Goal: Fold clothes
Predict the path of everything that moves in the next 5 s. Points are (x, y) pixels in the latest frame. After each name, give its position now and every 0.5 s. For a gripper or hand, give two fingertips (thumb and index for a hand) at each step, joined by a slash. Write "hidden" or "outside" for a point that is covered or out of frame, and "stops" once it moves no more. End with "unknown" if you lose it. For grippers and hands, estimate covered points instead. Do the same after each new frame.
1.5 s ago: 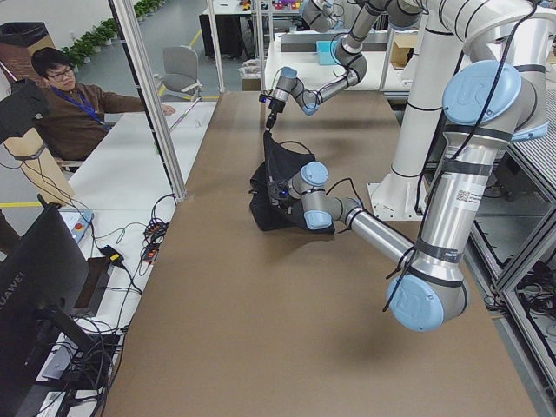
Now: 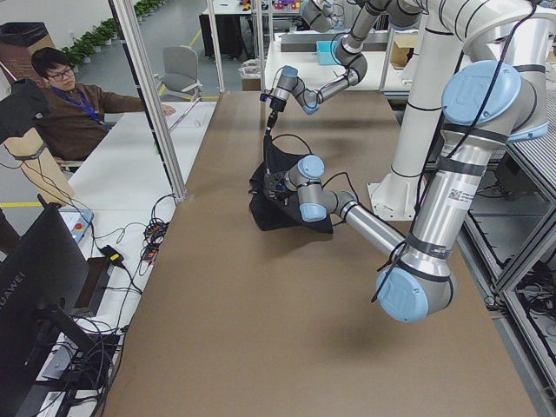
black garment: (288, 191) (289, 195) (290, 198) (290, 198) (290, 198) (290, 198) (292, 199) (295, 199) (298, 200) stops
left gripper: (278, 203)/(286, 206) (277, 206)/(285, 209) (275, 209)/(284, 211) (275, 210)/(283, 212) (274, 211)/(283, 212) (273, 211)/(282, 213) (273, 211)/(281, 213) (272, 212)/(281, 214) (272, 213)/(281, 214) (278, 218)/(287, 220) (292, 229)/(300, 231)
right gripper: (267, 134)/(268, 135) (272, 134)/(274, 134) (277, 135)/(281, 134) (290, 145)/(293, 143) (297, 150)/(300, 149) (303, 154)/(306, 153) (313, 156)/(315, 156) (325, 156)/(328, 156) (338, 156)/(340, 156) (339, 154)/(341, 153) (324, 147)/(327, 146)

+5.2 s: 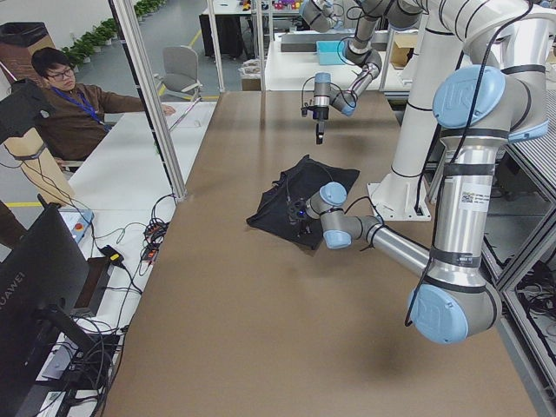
black garment: (302, 202) (302, 202) (302, 201) (302, 201) (302, 200) (300, 199) (295, 197) (287, 195) (281, 194) (277, 195) (274, 195)
left gripper: (299, 235)/(307, 236) (309, 244)/(318, 246) (314, 248)/(322, 250) (316, 247)/(321, 248) (317, 246)/(321, 247) (309, 240)/(311, 241) (290, 227)/(293, 228) (254, 214)/(260, 216) (233, 207)/(240, 208) (223, 203)/(231, 203) (214, 199)/(221, 197)
right gripper: (318, 144)/(321, 142) (314, 141)/(316, 140) (312, 140)/(314, 139) (311, 140)/(314, 139) (311, 140)/(314, 138) (311, 140)/(313, 138) (310, 139)/(313, 138) (309, 138)/(312, 137) (307, 138)/(310, 138) stops

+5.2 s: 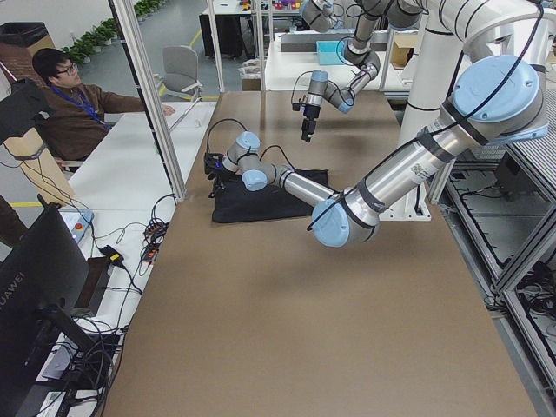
right gripper: (302, 139)/(308, 142) (310, 155)/(318, 163) (317, 160)/(325, 168) (322, 164)/(331, 173) (323, 165)/(330, 172) (323, 166)/(329, 171) (324, 168)/(330, 173) (326, 171)/(332, 174) (327, 171)/(330, 173) (328, 170)/(329, 171) (322, 166)/(324, 167)

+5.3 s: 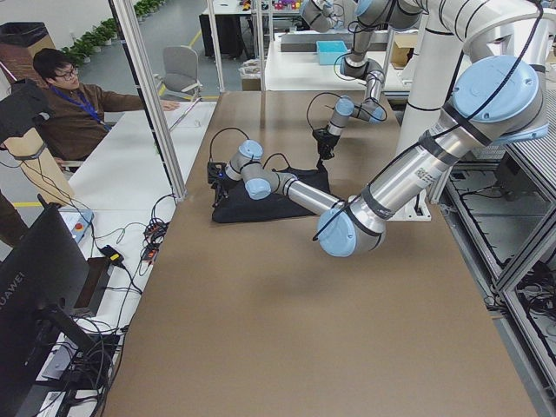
black garment: (273, 195) (277, 192) (281, 190) stops
right gripper: (319, 162)/(321, 163) (325, 158)/(327, 158) (331, 153)/(333, 154) (333, 149)/(336, 150) (313, 150)/(316, 153) (293, 151)/(296, 157) (268, 156)/(273, 162) (249, 164)/(254, 169) (245, 167)/(248, 170) (244, 165)/(247, 167) (244, 161)/(246, 164)

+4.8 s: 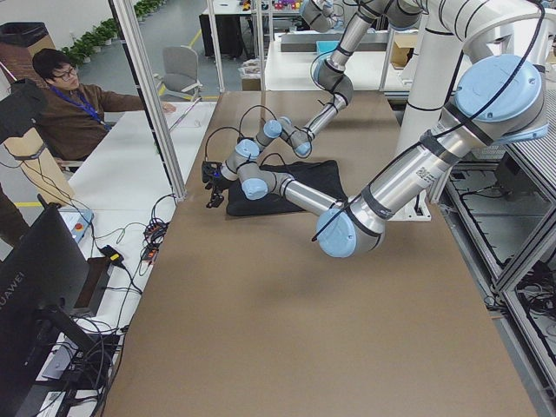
right gripper: (244, 164)/(246, 166) (244, 159)/(247, 162) (244, 154)/(248, 159) (252, 161)/(256, 165) (255, 161)/(258, 164) (257, 160)/(260, 162) (259, 159)/(262, 161) (263, 156)/(268, 161) (265, 156)/(272, 162) (266, 160)/(271, 164) (266, 162)/(271, 165)
hand on the right: (169, 106)/(176, 109) (169, 106)/(176, 110) (169, 107)/(175, 111) (168, 109)/(174, 113) (167, 113)/(172, 116) (165, 116)/(171, 119) (163, 119)/(169, 123) (151, 117)/(155, 124) (142, 116)/(146, 124) stops
hand on the left: outside outside outside outside outside outside (127, 121)/(132, 125) (135, 117)/(141, 121) (140, 116)/(147, 120) stops

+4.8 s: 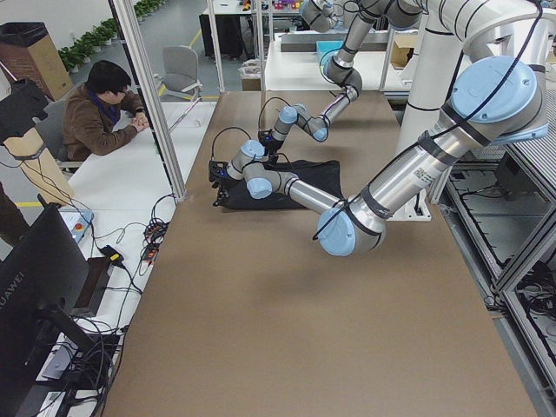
right gripper: (266, 162)/(271, 165) (266, 162)/(270, 164) (267, 161)/(270, 163) (269, 151)/(274, 157) (272, 144)/(279, 154) (278, 151)/(283, 158) (283, 157)/(287, 162) (289, 163)/(292, 165) (296, 159)/(298, 160) (300, 157)/(302, 158) (301, 158)/(303, 159)
hand on the left: (139, 118)/(147, 122) (137, 115)/(145, 119) (135, 112)/(144, 116) (130, 106)/(138, 108) (128, 102)/(135, 102) (132, 105)/(138, 107) (136, 108)/(142, 111) (140, 111)/(146, 115) stops

